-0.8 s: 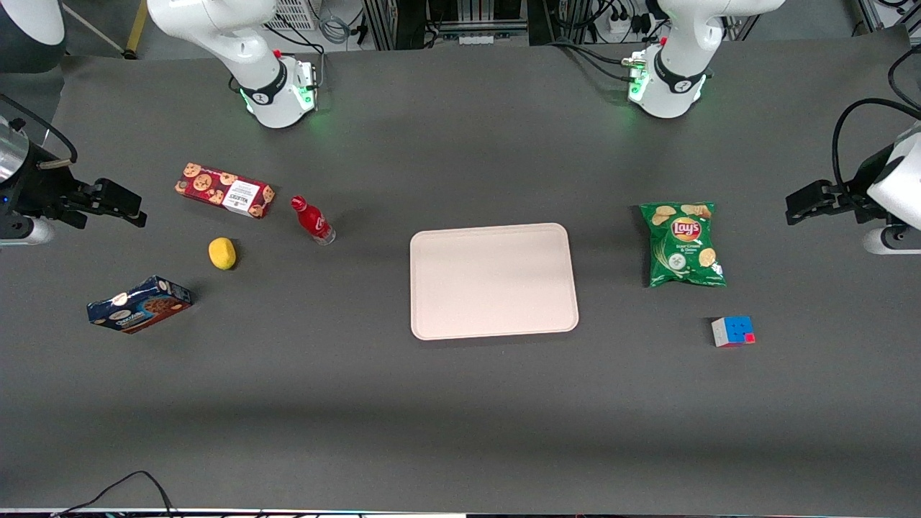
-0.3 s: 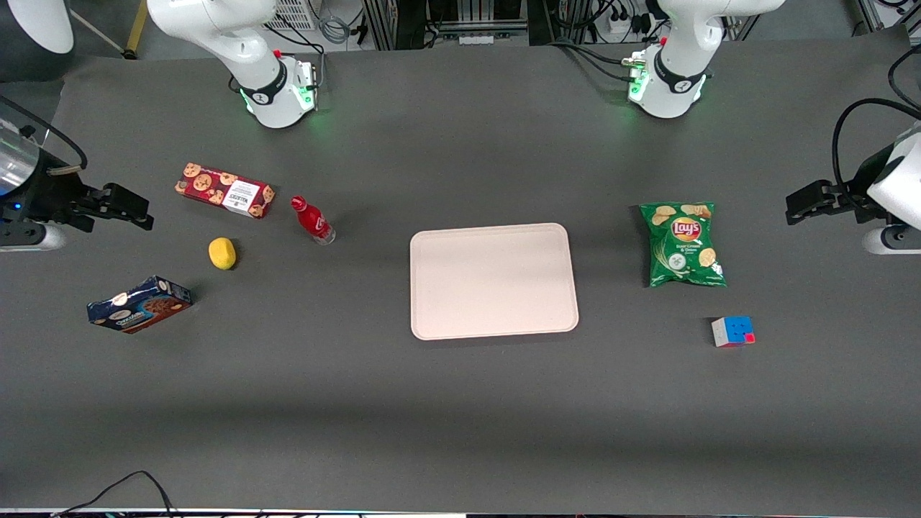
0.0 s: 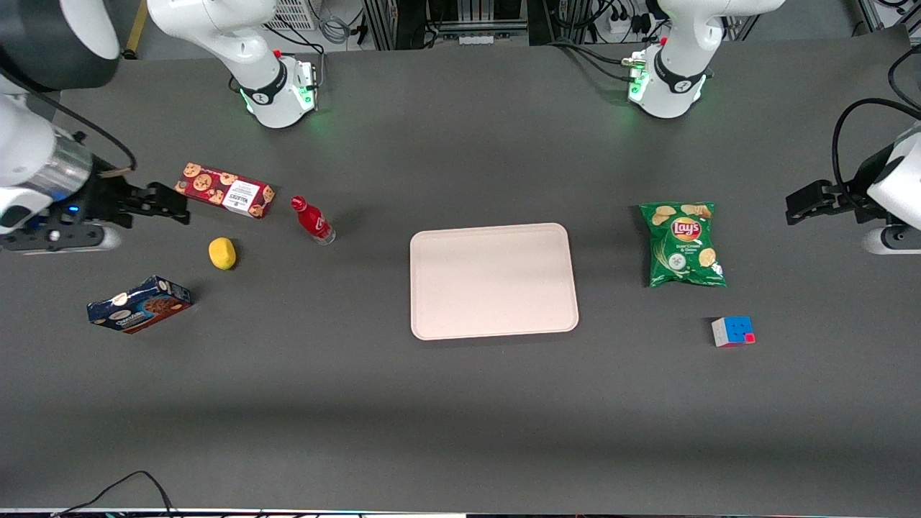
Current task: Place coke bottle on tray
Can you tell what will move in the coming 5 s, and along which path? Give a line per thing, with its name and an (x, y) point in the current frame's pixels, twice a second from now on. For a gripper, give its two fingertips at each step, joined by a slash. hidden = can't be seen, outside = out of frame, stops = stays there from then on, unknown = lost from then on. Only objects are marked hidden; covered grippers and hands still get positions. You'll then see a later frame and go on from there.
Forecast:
red coke bottle: (314, 220) (314, 220) (314, 220) (314, 220) (314, 220) (314, 222) (311, 219) (292, 194) (292, 191) (353, 225) (414, 259)
gripper: (134, 224)/(186, 220) (219, 206)/(266, 203) (264, 204)/(306, 200) (276, 206)/(315, 202) (283, 207)/(321, 204) (298, 209)/(312, 208) (294, 205)/(307, 204) (269, 174)/(285, 173) (264, 167)/(282, 166) (331, 196)/(349, 196) (400, 239)/(417, 242)

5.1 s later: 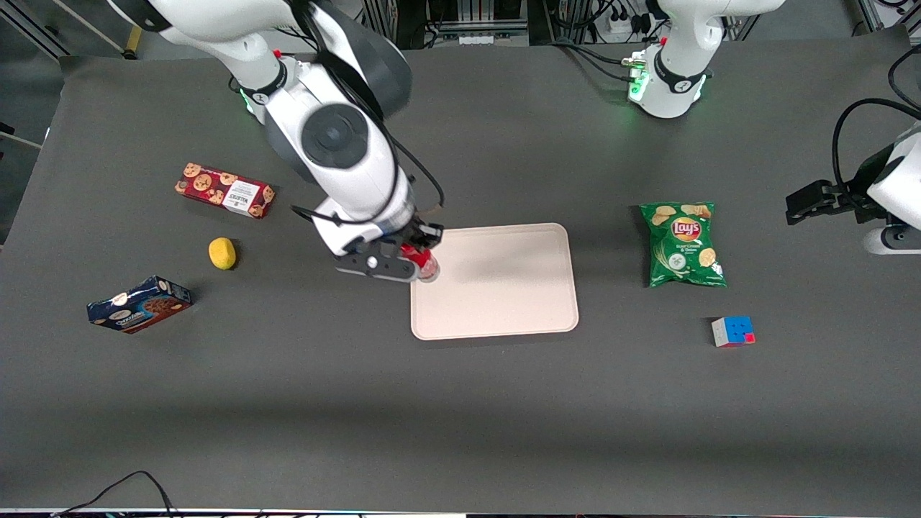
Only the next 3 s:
red coke bottle: (422, 263) (426, 276) (428, 284) stops
gripper: (405, 245)/(422, 248) (419, 268)/(434, 271) (425, 275)/(439, 278) (423, 278)/(437, 280) (417, 279)/(442, 283) (341, 301)/(390, 305) (211, 269)/(261, 273)

